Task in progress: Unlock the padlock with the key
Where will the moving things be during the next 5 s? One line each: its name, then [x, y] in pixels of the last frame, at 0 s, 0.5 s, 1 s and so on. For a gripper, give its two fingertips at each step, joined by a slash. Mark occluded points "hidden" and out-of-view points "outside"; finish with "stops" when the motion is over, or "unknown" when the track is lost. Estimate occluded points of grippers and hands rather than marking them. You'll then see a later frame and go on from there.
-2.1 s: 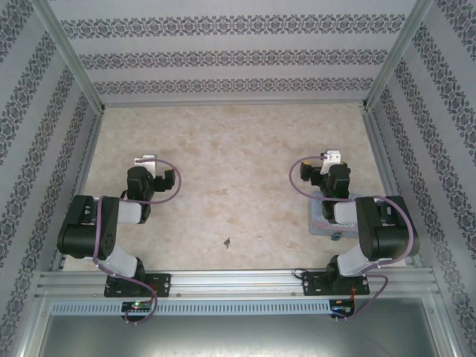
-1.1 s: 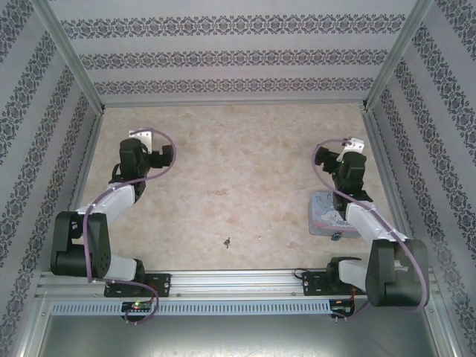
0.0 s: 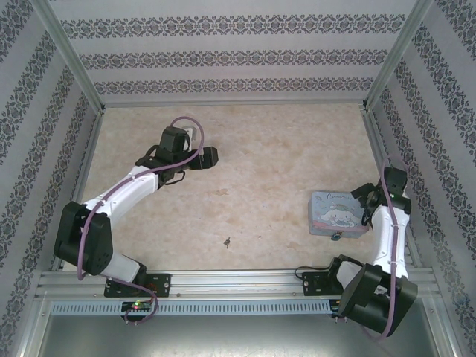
blue cartoon tin box: [338, 213] [304, 209] [270, 204] [270, 204] [269, 202] [258, 193] [247, 184] [238, 177] stops
small blue padlock: [336, 237] [308, 229] [279, 222] [279, 222] [277, 219] [264, 211] [250, 203] [239, 197] stops
robot's left gripper: [191, 156]/[214, 155] [194, 157]/[218, 155] [206, 179]/[229, 174] [239, 204]/[260, 198] [243, 205]/[264, 196] [219, 180]/[237, 168] [213, 176]/[231, 164] [200, 163]/[218, 152] [181, 162]/[202, 150] [169, 168]/[190, 155] [171, 174]/[192, 162]
robot's right gripper: [361, 197]/[376, 222] [306, 186]/[325, 203] [284, 173]/[307, 186] [279, 175]/[300, 187] [274, 178]/[292, 191] [250, 167]/[266, 181] [245, 160]/[261, 176] [258, 160]/[276, 174] [258, 175]/[281, 181] [262, 183]/[285, 189] [242, 204]/[267, 204]

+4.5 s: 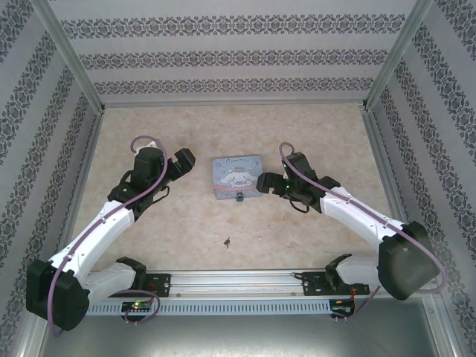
robot's left gripper: [169, 168]/[190, 156] [171, 174]/[192, 162] [174, 179]/[194, 166] [170, 176]/[190, 163] [172, 179]/[191, 165] [173, 181]/[191, 167] stops
robot's right gripper: [262, 184]/[285, 189] [242, 205]/[266, 204] [225, 227]/[250, 221] [214, 236]/[240, 228] [218, 238]/[243, 233] [221, 237]/[246, 234] [221, 238]/[242, 236] [219, 241]/[236, 238] [218, 245]/[234, 242] [224, 244]/[234, 242] [228, 235]/[229, 235]

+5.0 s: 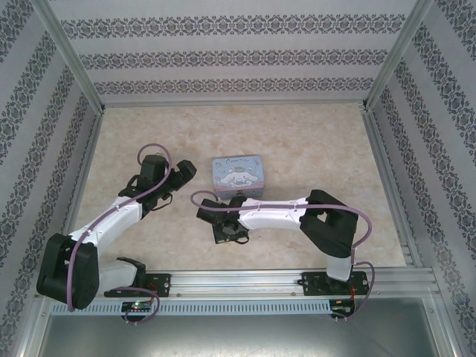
blue cartoon tin box: [238, 177] [238, 177] [238, 177] [248, 175] [252, 174] [251, 172] [249, 169] stops
small blue padlock: [239, 197] hidden [239, 197] [252, 195] [256, 194] [254, 192] [251, 189] stops
small metal key: hidden hidden hidden hidden [261, 176] [263, 174] [265, 172] [262, 172] [257, 171] [252, 171] [252, 171]
robot's left gripper: [175, 184]/[192, 169] [182, 186]/[199, 172] [205, 190]/[222, 177] [233, 192]/[244, 174] [233, 184]/[241, 165] [247, 191]/[258, 173] [244, 190]/[255, 171] [246, 180]/[254, 161] [255, 179]/[256, 162] [256, 174]/[256, 160] [255, 173]/[255, 160]
robot's right gripper: [228, 235]/[228, 235] [245, 228]/[245, 228] [263, 211]/[263, 211] [267, 200]/[267, 200] [261, 181]/[261, 181] [266, 175]/[266, 175] [268, 174]/[268, 174] [266, 174]/[267, 174] [256, 172]/[256, 172] stops

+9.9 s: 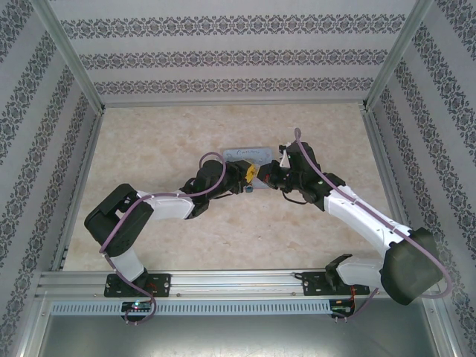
small metal key: [254, 172] [254, 173] [254, 152] [253, 149] [251, 145] [250, 145] [249, 145] [248, 145] [248, 145] [249, 148] [258, 151]
robot's left gripper: [254, 169]/[254, 166] [253, 168]/[253, 168] [252, 152]/[252, 152] [253, 147]/[253, 147] [248, 144]/[248, 144] [248, 142]/[248, 142] [248, 142]/[248, 142] [246, 142]/[246, 142] [247, 143]/[247, 142] [247, 143]/[247, 143] [236, 155]/[243, 142]
robot's right gripper: [257, 174]/[258, 174] [261, 172]/[269, 178] [275, 163]/[285, 173] [266, 149]/[272, 156] [255, 147]/[258, 152] [252, 148]/[254, 152] [248, 148]/[250, 151] [248, 148]/[249, 151] [247, 149]/[248, 150] [249, 151]/[249, 151] [260, 155]/[260, 155]

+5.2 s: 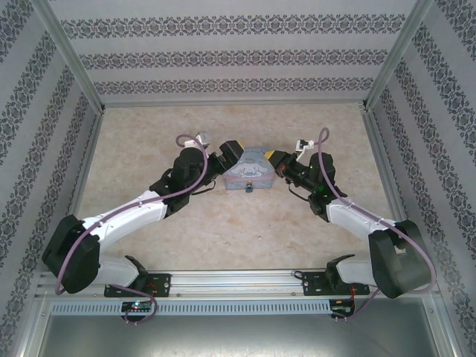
small metal key: [264, 152] [265, 157] [258, 161] [251, 164] [247, 159] stops
robot's left gripper: [226, 159]/[241, 147] [220, 189]/[242, 188] [229, 198]/[251, 200] [228, 187]/[249, 187] [228, 190]/[247, 193] [233, 187]/[249, 192] [239, 183]/[253, 189] [243, 182]/[257, 187] [245, 181]/[257, 181] [245, 182]/[254, 180] [247, 181]/[254, 178]
robot's right gripper: [267, 155]/[267, 155] [268, 157]/[268, 157] [263, 162]/[263, 162] [255, 166]/[255, 166] [249, 157]/[249, 157] stops

